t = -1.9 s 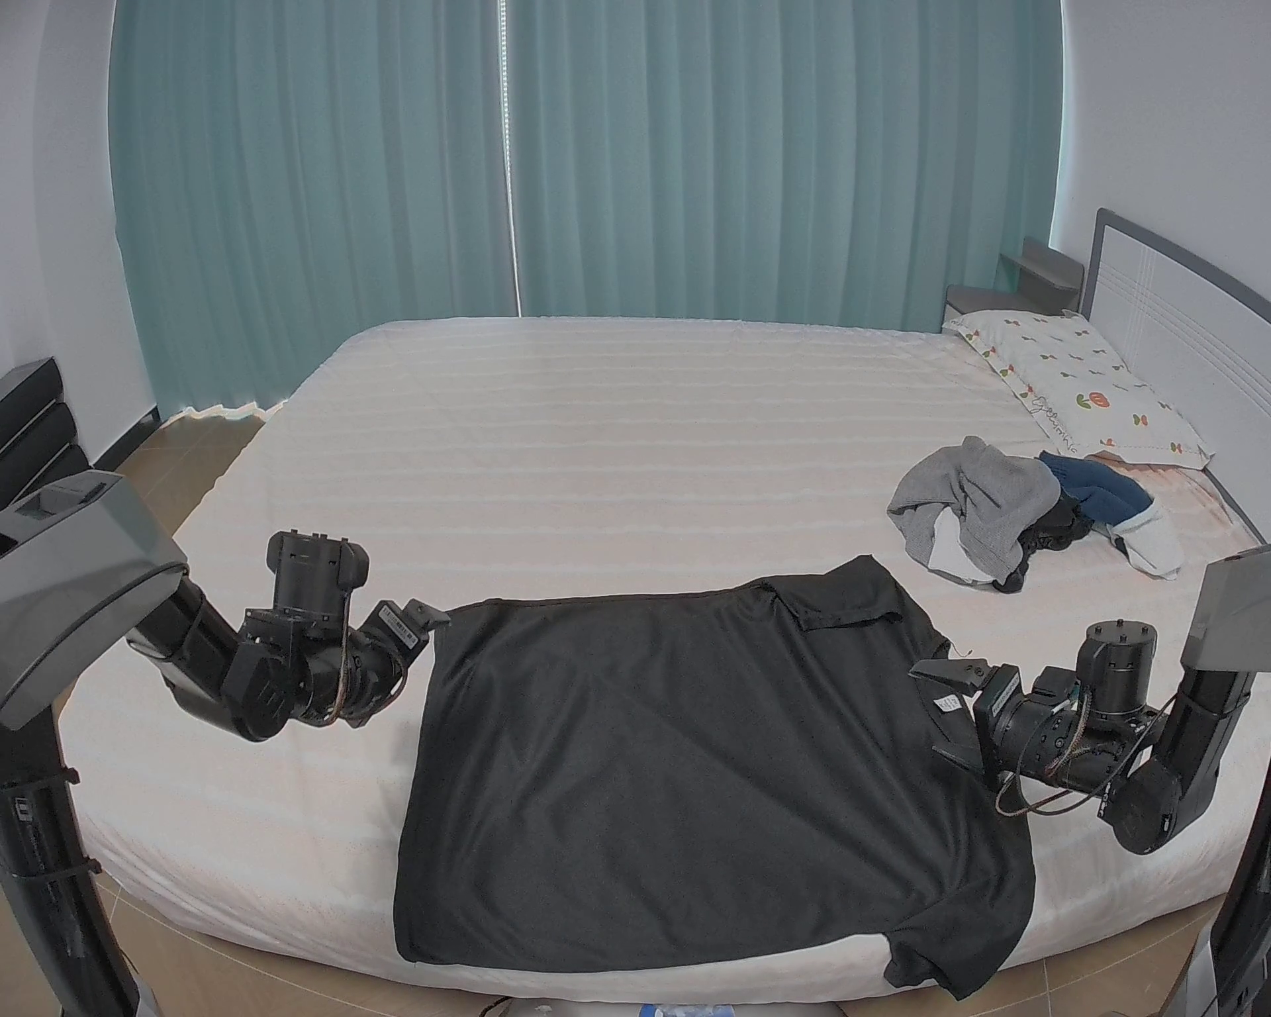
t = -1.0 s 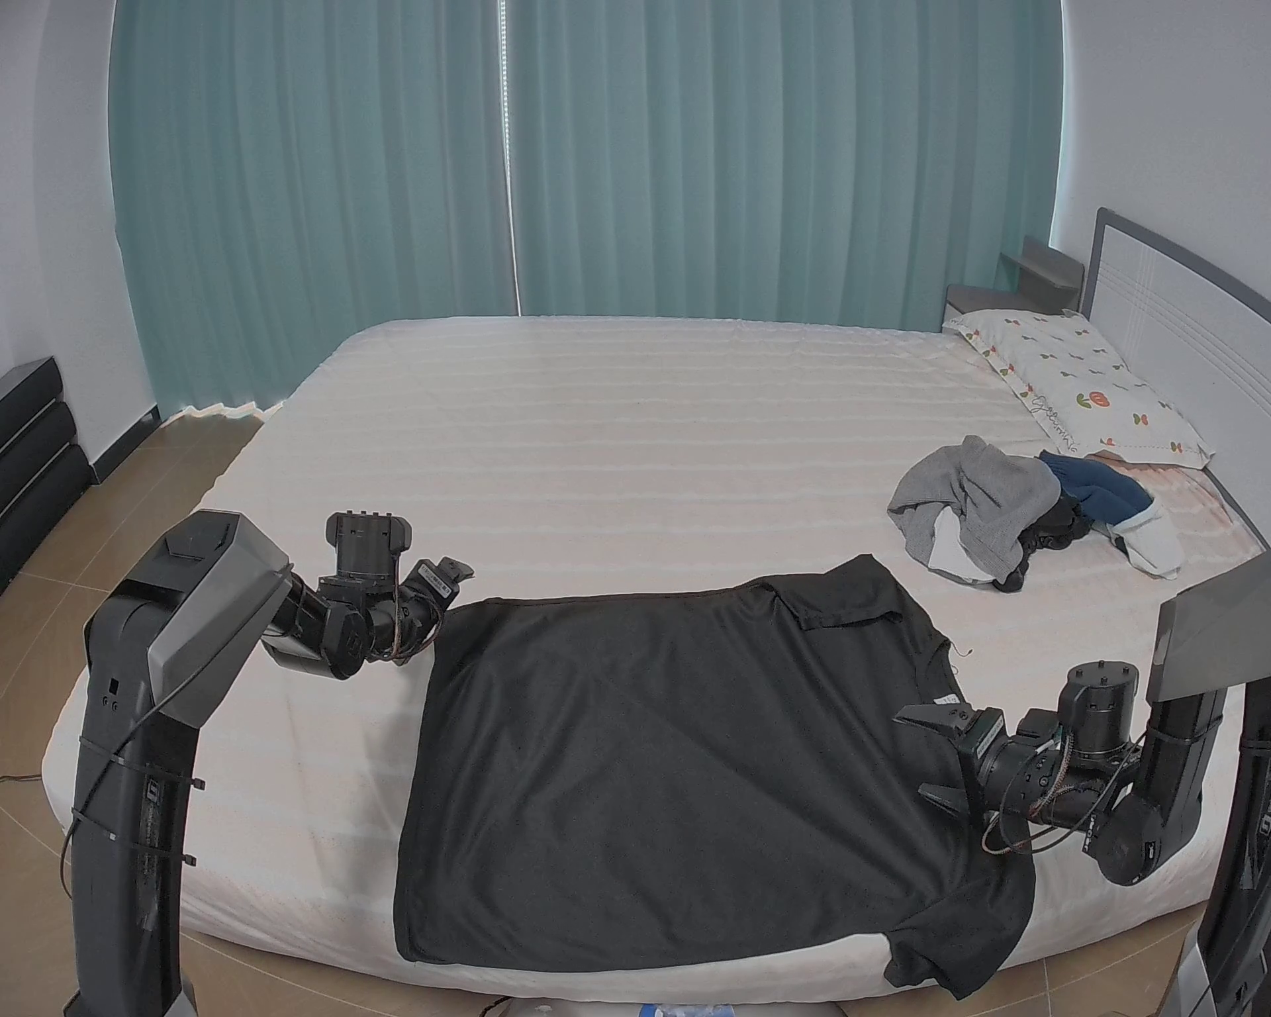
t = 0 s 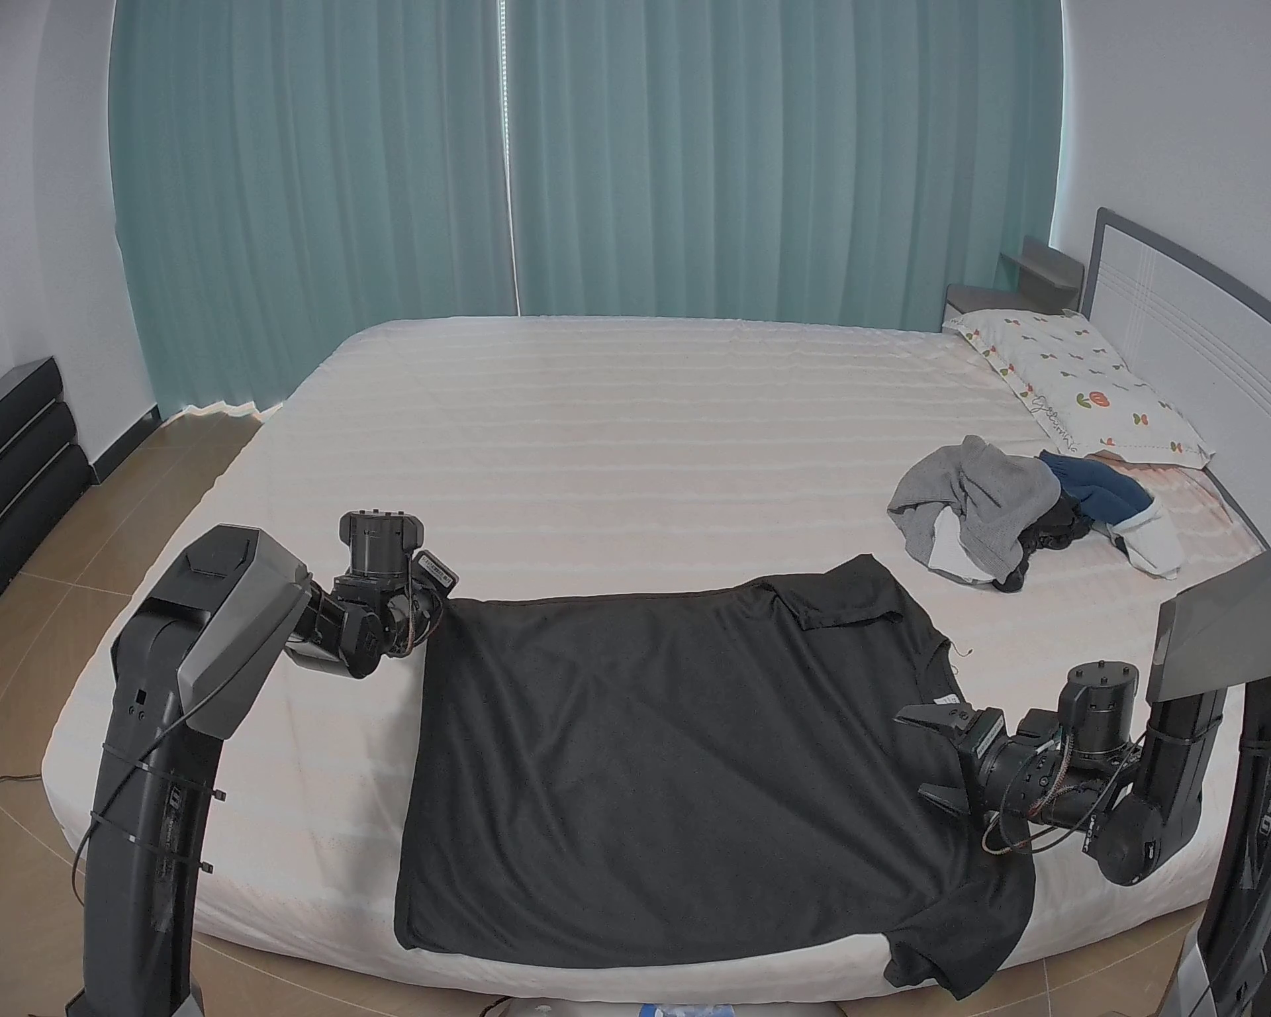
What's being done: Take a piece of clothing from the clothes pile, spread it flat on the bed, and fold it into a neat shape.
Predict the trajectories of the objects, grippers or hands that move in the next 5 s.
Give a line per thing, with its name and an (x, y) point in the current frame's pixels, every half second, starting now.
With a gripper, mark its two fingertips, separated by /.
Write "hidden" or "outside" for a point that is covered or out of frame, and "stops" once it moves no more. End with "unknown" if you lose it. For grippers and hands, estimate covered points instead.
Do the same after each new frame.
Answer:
robot's left gripper: (431, 593)/(434, 590) (421, 583)/(423, 580) (416, 584)/(418, 581) (408, 623)/(432, 581) (409, 681)/(446, 606) (419, 697)/(449, 618) (422, 713)/(453, 635) stops
robot's right gripper: (904, 707)/(924, 779) (904, 706)/(924, 778) (904, 706)/(924, 778) (903, 677)/(923, 749) (867, 594)/(905, 662) (832, 559)/(882, 615) (814, 562)/(863, 613) (819, 475)/(857, 525) (814, 498)/(859, 537) (847, 522)/(894, 564) (877, 535)/(925, 573)

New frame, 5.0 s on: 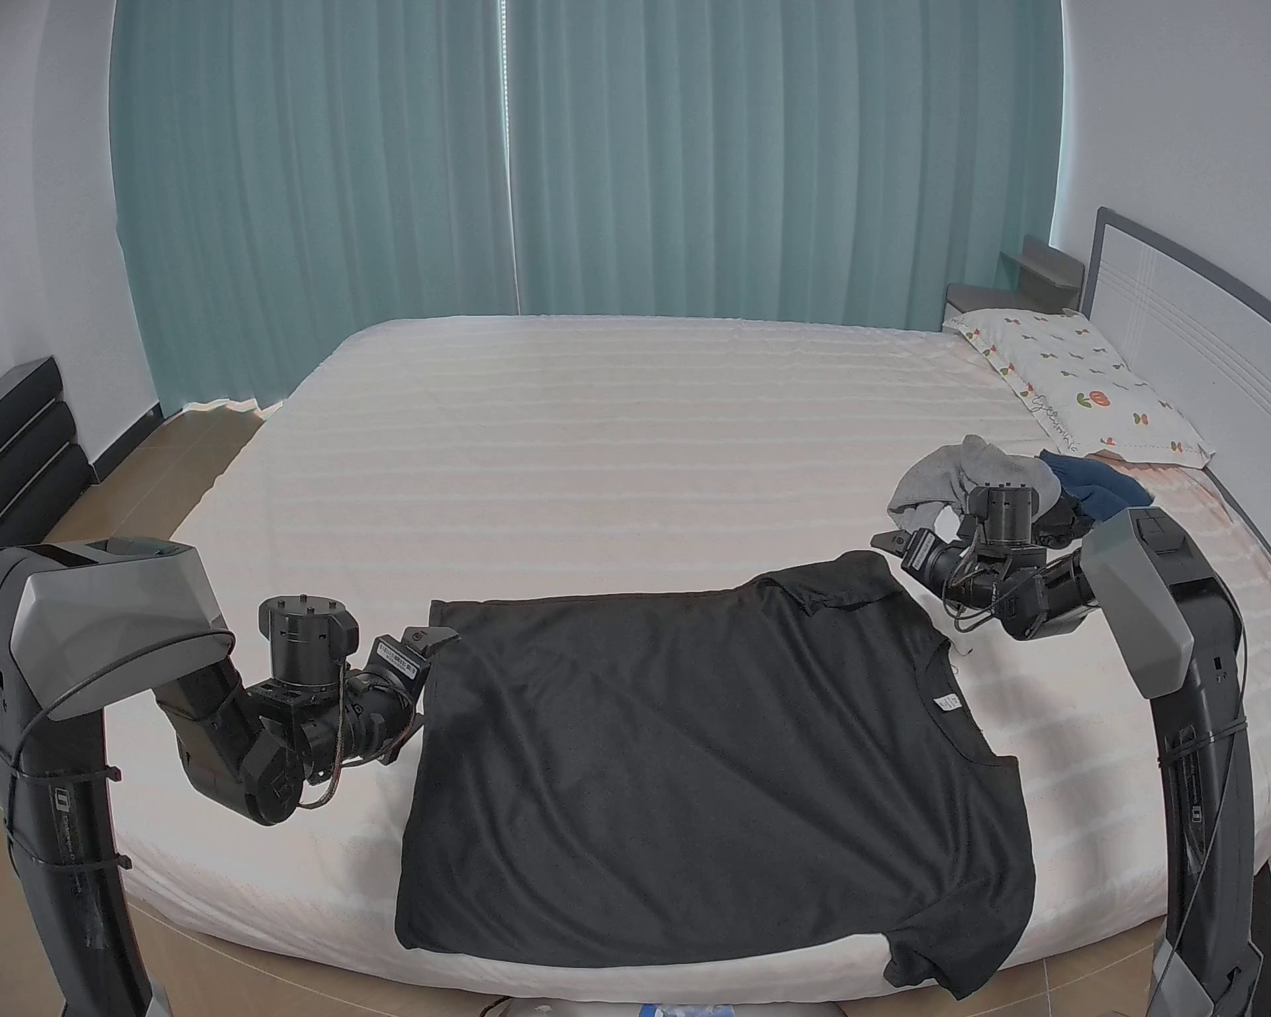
black T-shirt: (709, 777) (709, 777) (713, 774) (716, 770) (716, 767) (715, 768) (715, 757) (715, 726) (695, 712) (665, 714) (665, 717)
robot's left gripper: (423, 717)/(453, 639) (423, 717)/(453, 639) (423, 717)/(453, 639) (422, 717)/(453, 639) (422, 717)/(453, 639) (423, 716)/(453, 638) (420, 726)/(451, 647) (424, 750)/(458, 672) (447, 766)/(486, 688) (419, 754)/(467, 681) (368, 816)/(431, 762)
robot's right gripper: (877, 535)/(925, 573) (879, 562)/(927, 598) (912, 574)/(914, 576) (928, 552)/(930, 554) (938, 554)/(941, 556) (920, 553)/(965, 593) (937, 608)/(980, 655) (971, 658)/(995, 720) (974, 693)/(993, 759) (974, 697)/(992, 762) (963, 713)/(983, 776)

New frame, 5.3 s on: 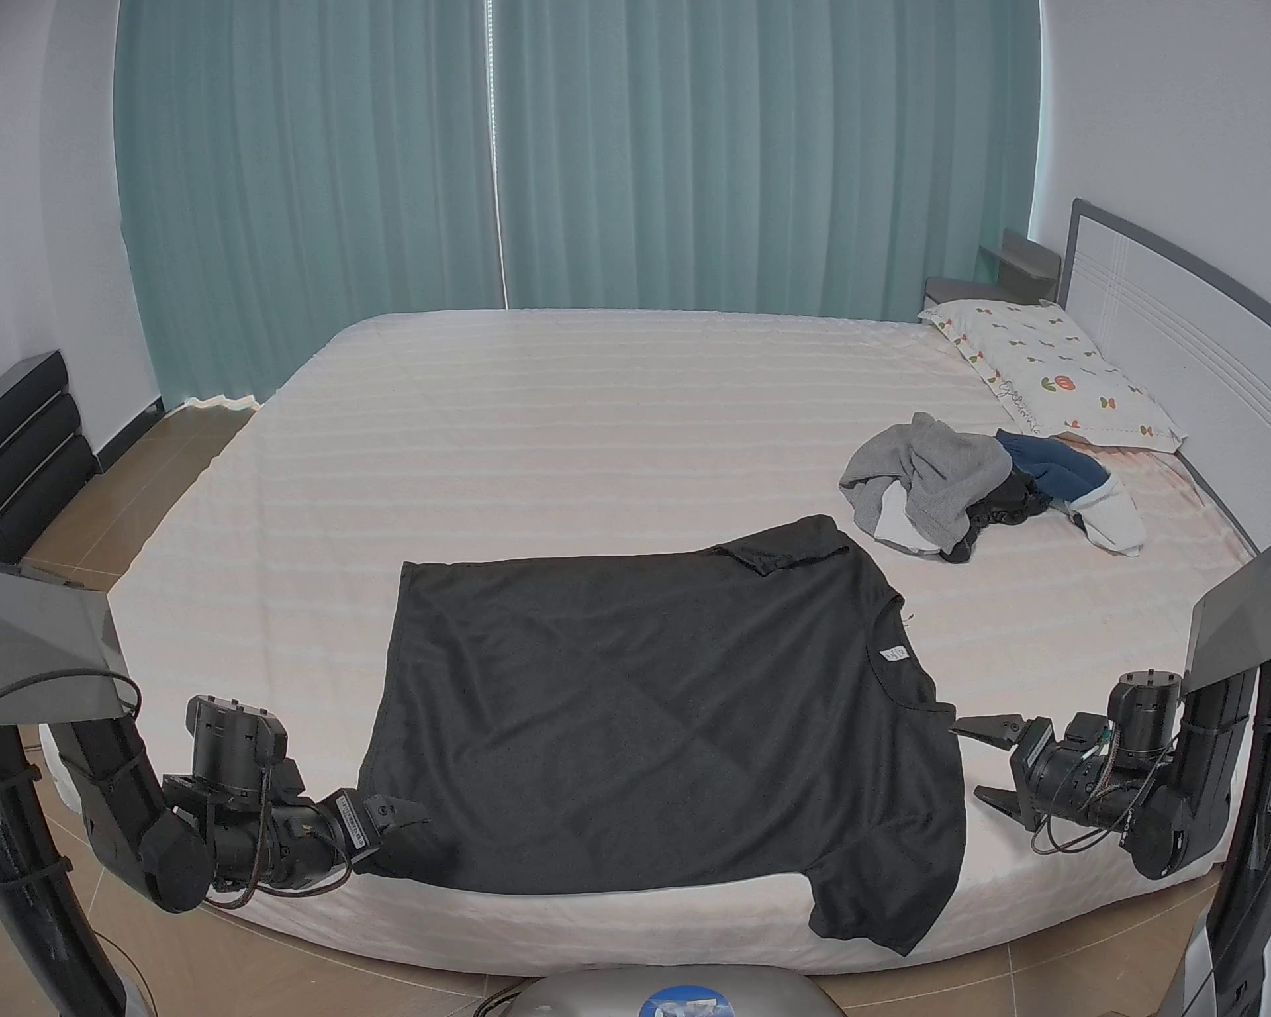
robot's left gripper: (354, 855)/(422, 816) (346, 856)/(414, 828) (346, 880)/(415, 854) (339, 876)/(409, 852) (346, 874)/(417, 849) (368, 866)/(372, 864) (353, 847)/(357, 845) (343, 806)/(346, 803) stops
robot's right gripper: (959, 718)/(980, 781) (957, 721)/(979, 784) (956, 722)/(978, 784) (955, 722)/(977, 784) (955, 722)/(977, 784) (956, 722)/(977, 784) (957, 741)/(990, 791) (929, 756)/(969, 799) (941, 726)/(943, 728) (921, 712)/(958, 747) (929, 802)/(976, 828)

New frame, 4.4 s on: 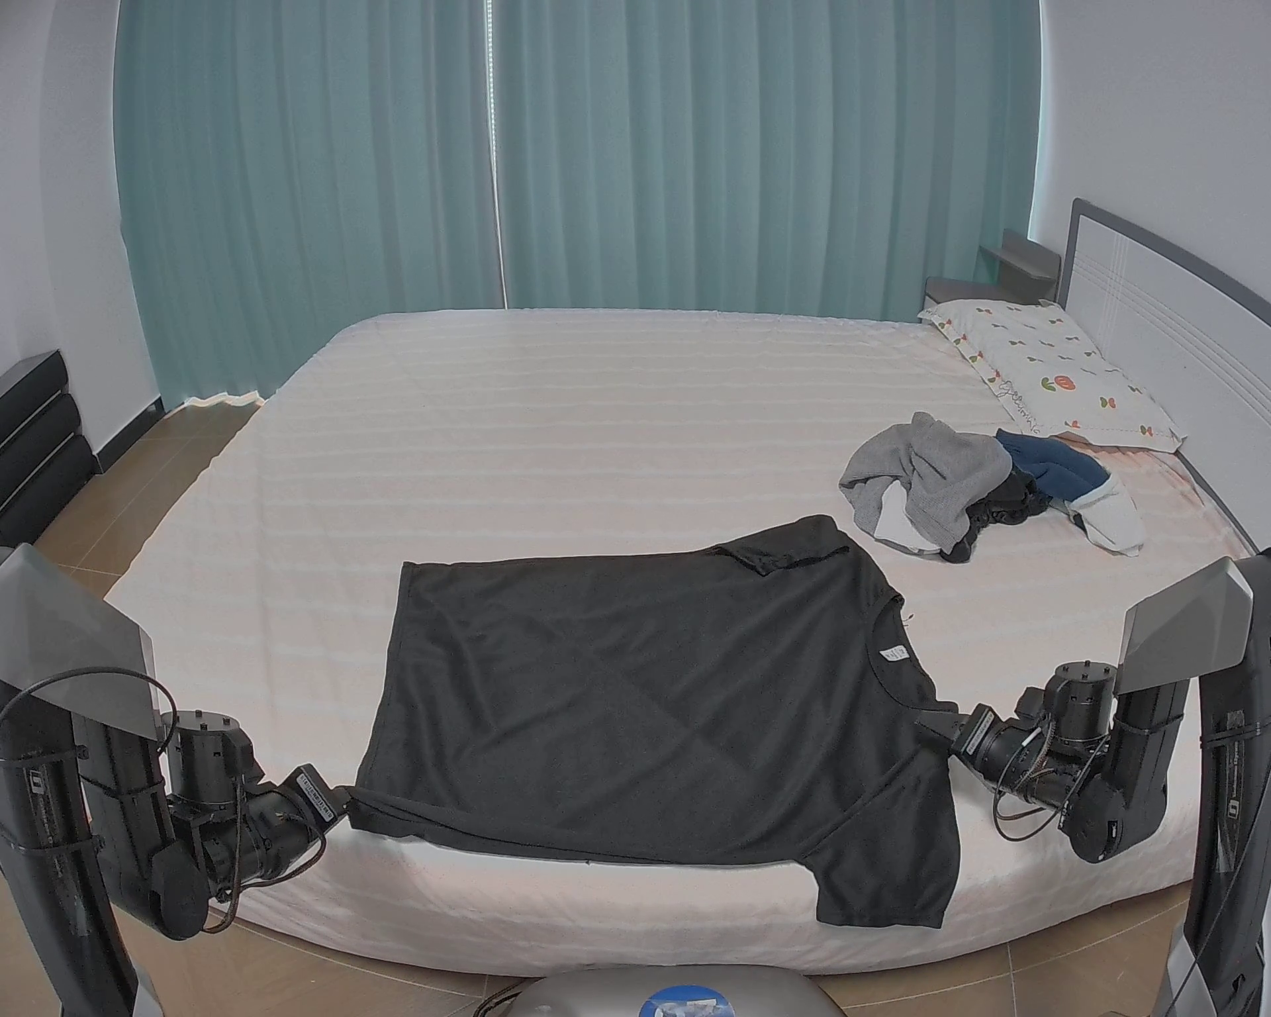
black T-shirt: (669, 709) (669, 709) (669, 709) (669, 709) (671, 709) (671, 711) (673, 729) (674, 748) stops
robot's left gripper: (341, 799)/(344, 796) (342, 802)/(345, 799) (342, 802)/(345, 800) (342, 803)/(344, 800) (340, 805)/(343, 803) (324, 812)/(328, 810) (317, 843)/(321, 842) (299, 860)/(303, 859) (291, 896)/(296, 896) (283, 903)/(288, 903) (291, 772)/(295, 769)
robot's right gripper: (925, 709)/(948, 733) (930, 784)/(977, 815) (915, 830)/(965, 846) (927, 838)/(952, 844) (962, 842)/(965, 843) (976, 853)/(979, 854) (1001, 890)/(1004, 890) (1011, 911)/(1014, 911) (1021, 928)/(1024, 927) (1027, 914)/(1030, 914) (1030, 787)/(1033, 788)

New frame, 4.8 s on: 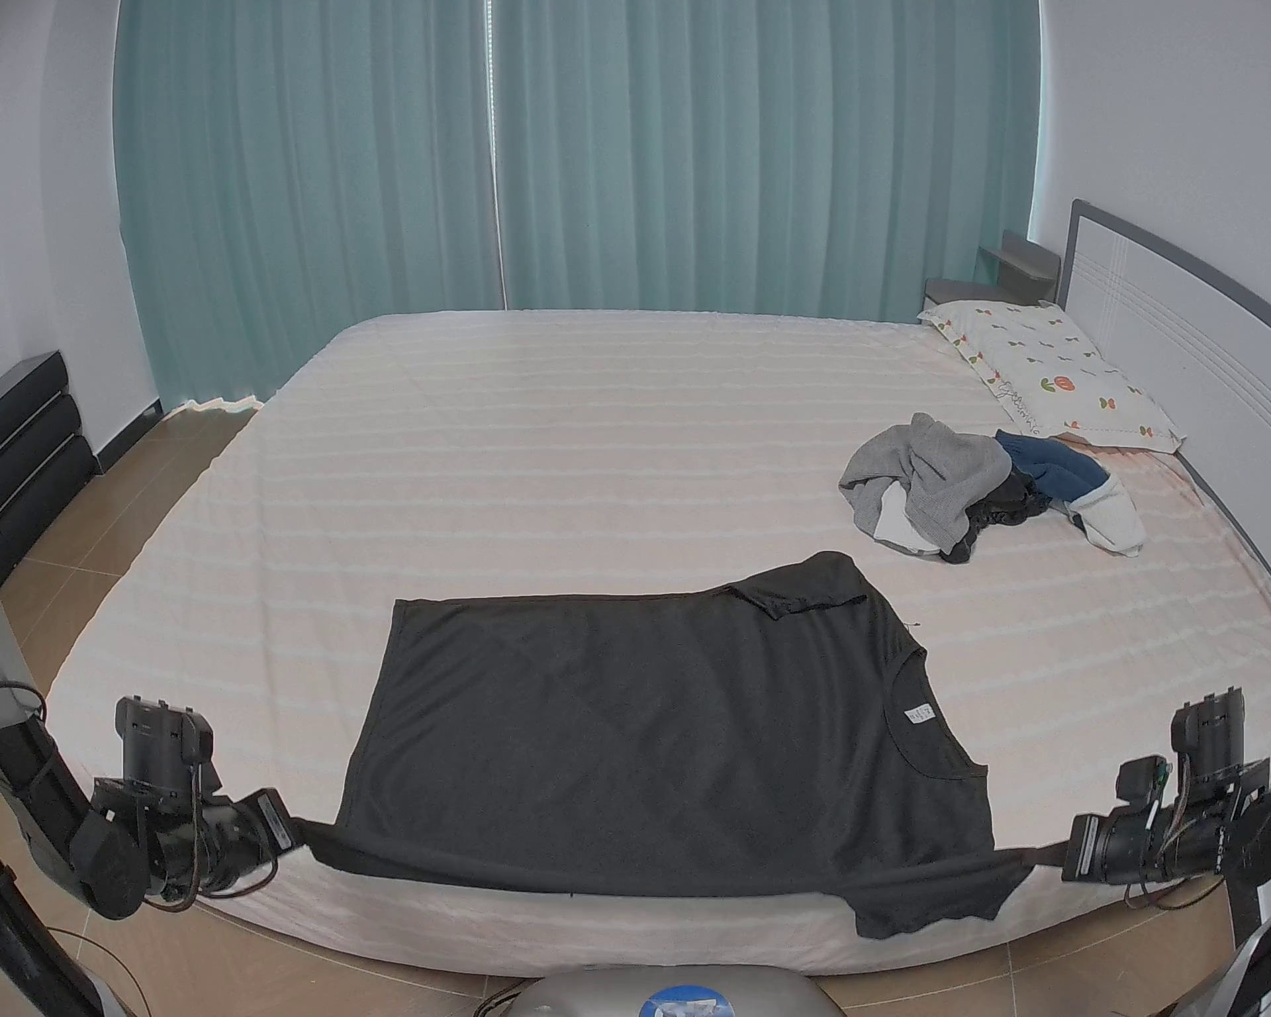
black T-shirt: (675, 745) (675, 739) (675, 734) (675, 732) (674, 730) (671, 723) stops
robot's left gripper: (288, 833)/(292, 831) (295, 746)/(298, 743) (315, 766)/(318, 763) (298, 828)/(302, 826) (298, 804)/(302, 802) (329, 741)/(332, 737) (346, 730)/(349, 726) (314, 737)/(317, 733) (292, 762)/(296, 759) (320, 720)/(324, 717) (358, 708)/(361, 705)
robot's right gripper: (1030, 849)/(1033, 849) (1026, 761)/(1029, 763) (1016, 741)/(1019, 742) (1032, 789)/(1035, 790) (1036, 794)/(1039, 795) (999, 733)/(1002, 734) (976, 701)/(979, 703) (1007, 702)/(1010, 703) (1031, 719)/(1034, 721) (1002, 693)/(1005, 695) (960, 689)/(963, 691)

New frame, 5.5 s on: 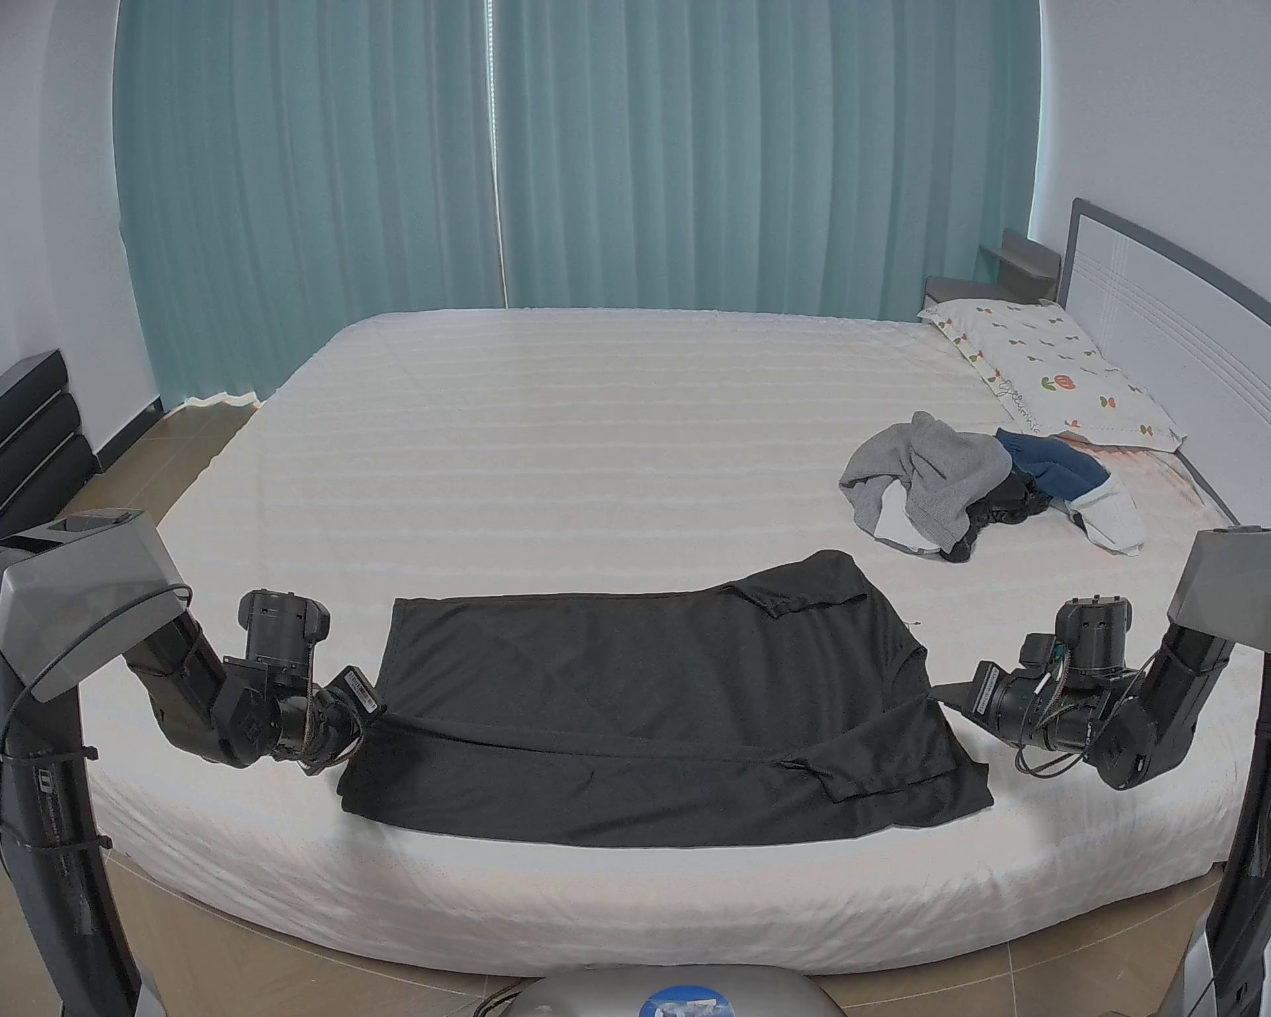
black T-shirt: (665, 717) (665, 717) (665, 729) (665, 752) (665, 773) (665, 777) (665, 776) (665, 775) (667, 771) stops
robot's left gripper: (367, 724)/(371, 720) (336, 742)/(388, 681) (333, 728)/(375, 655) (332, 730)/(372, 656) (333, 736)/(372, 662) stops
robot's right gripper: (937, 683)/(949, 691) (924, 658)/(961, 711) (935, 660)/(960, 722) (933, 665)/(958, 726) (930, 666)/(955, 727) (904, 643)/(936, 703) (825, 594)/(870, 653) (786, 607)/(836, 662) (777, 532)/(824, 586) (771, 515)/(821, 554) (793, 527)/(845, 567)

